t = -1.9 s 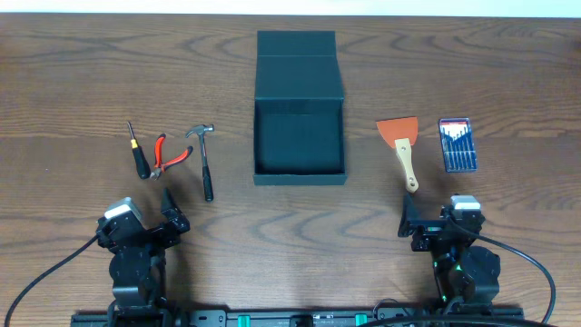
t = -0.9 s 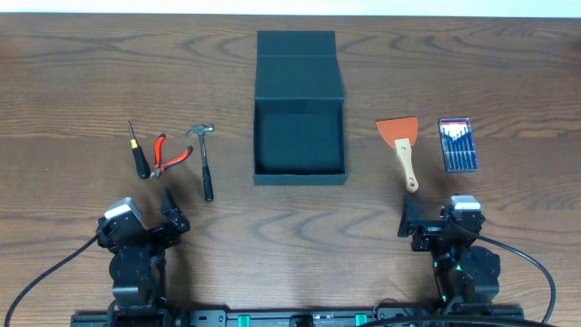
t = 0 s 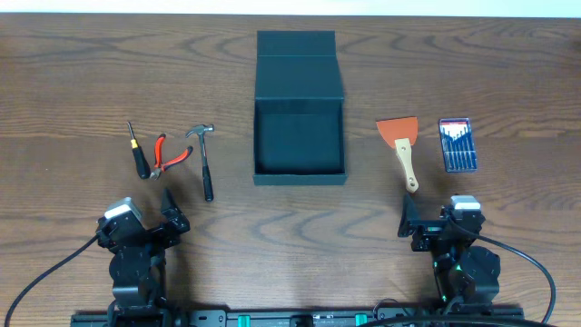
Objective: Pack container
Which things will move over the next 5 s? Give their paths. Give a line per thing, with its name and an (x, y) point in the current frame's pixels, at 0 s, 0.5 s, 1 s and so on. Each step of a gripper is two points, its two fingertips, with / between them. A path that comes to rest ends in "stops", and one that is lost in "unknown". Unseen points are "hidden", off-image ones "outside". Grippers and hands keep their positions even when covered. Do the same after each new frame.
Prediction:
blue precision screwdriver set: (458, 144) (458, 144) (458, 144) (458, 144) (458, 144) (455, 139) (441, 115) (428, 90) (386, 75) (331, 109) (300, 136)
robot's left gripper: (122, 209)/(166, 191) (127, 207)/(169, 190) (122, 192)/(168, 173) (122, 124)/(173, 114) (135, 130)/(182, 124) stops
robot's right gripper: (406, 196)/(453, 196) (398, 196)/(440, 196) (413, 164)/(458, 171) (450, 94)/(499, 101) (447, 136)/(491, 133) (439, 152)/(479, 150) (444, 152)/(472, 151) (445, 143)/(474, 145) (346, 89)/(375, 71) (296, 134)/(299, 102) (309, 150)/(306, 124)

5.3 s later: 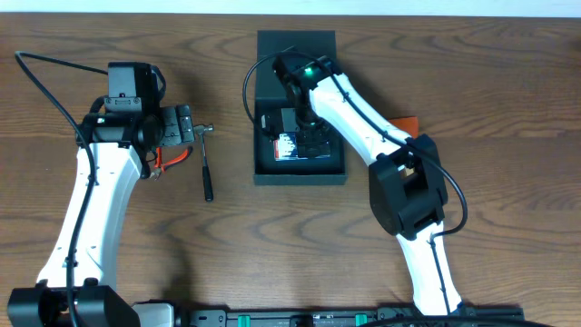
orange scraper with wooden handle: (400, 150) (400, 150) (400, 150) (400, 150) (400, 150) (400, 150) (400, 159) (365, 94) (291, 115) (296, 121) (295, 137)
robot's right gripper: (311, 157)/(306, 120) (328, 97)/(357, 55) (406, 104)/(449, 104) (390, 145)/(425, 141) (388, 163)/(417, 159) (395, 156)/(411, 154) (397, 164)/(409, 162) (354, 99)/(366, 93) (292, 124)/(292, 110) (298, 131)/(296, 118) (298, 145)/(296, 133)

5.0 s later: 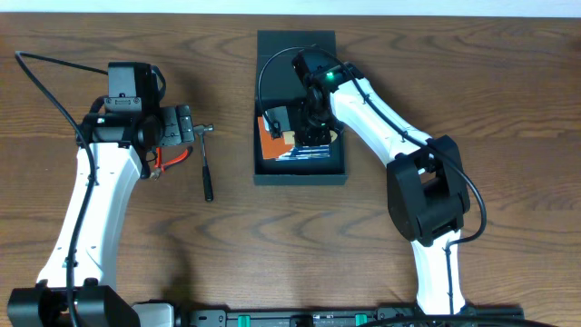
small black-handled hammer: (203, 161) (203, 161) (203, 161) (203, 161) (203, 161) (203, 161) (203, 161) (203, 161) (203, 161) (203, 162) (200, 139)
robot's left gripper: (135, 131)/(182, 124) (135, 131)/(182, 124) (135, 131)/(183, 124) (168, 152)/(210, 139) (179, 170)/(219, 163) (187, 157)/(220, 152) (194, 151)/(221, 147) (200, 146)/(214, 145) (201, 152)/(211, 151) (202, 152)/(206, 152) (199, 155)/(200, 155)
robot's right gripper: (298, 145)/(296, 133) (301, 162)/(301, 125) (310, 122)/(330, 80) (400, 83)/(446, 71) (454, 78)/(502, 86) (452, 86)/(500, 95) (451, 93)/(498, 102) (450, 97)/(497, 106) stops

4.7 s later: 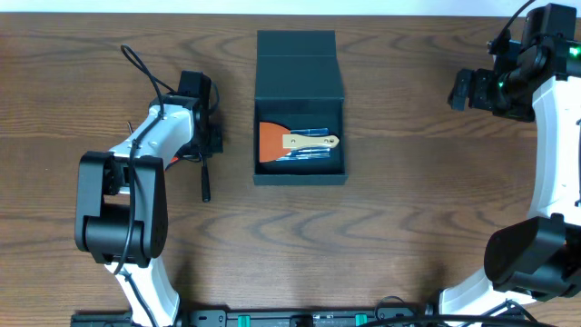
small black-handled hammer: (203, 163) (197, 123) hidden hidden hidden hidden hidden (305, 134) stops
robot's left gripper: (203, 152)/(204, 152) (197, 128)/(198, 128) (278, 81)/(278, 82) (314, 118)/(314, 119) (309, 119)/(309, 120) (312, 113)/(312, 114) (311, 112)/(312, 117) (296, 93)/(303, 106) (161, 78)/(181, 86) (138, 141)/(157, 143) (161, 156)/(169, 157)

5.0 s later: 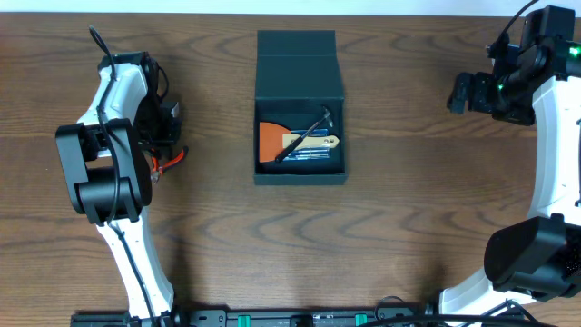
red-handled pliers: (165, 160) (165, 161) (165, 161) (165, 161) (166, 163) (189, 155) (228, 140) (266, 126) (286, 128) (291, 133) (292, 129)
robot's left gripper: (161, 156)/(169, 157) (161, 157)/(171, 157) (148, 144)/(168, 144) (144, 143)/(164, 143) (146, 158)/(165, 158) (155, 163)/(160, 163) (155, 149)/(156, 149) (237, 74)/(237, 74) (290, 123)/(290, 124) (277, 112)/(286, 124) (227, 91)/(249, 114)

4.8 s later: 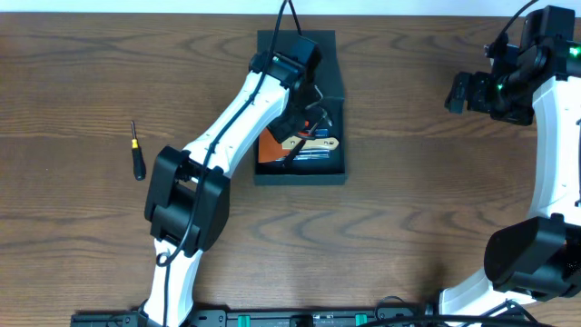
black and yellow screwdriver: (137, 153) (137, 153) (137, 153) (137, 153) (137, 153) (138, 153) (139, 153) (147, 128) hidden hidden (300, 160)
robot's left gripper: (262, 109)/(278, 131) (106, 84)/(148, 96) (121, 160)/(146, 158) (127, 155)/(150, 153) (132, 162)/(154, 160) (134, 165)/(155, 163) (140, 164)/(146, 164) (145, 150)/(147, 150) (252, 103)/(253, 105) (293, 150)/(293, 152) (288, 160)/(290, 169)

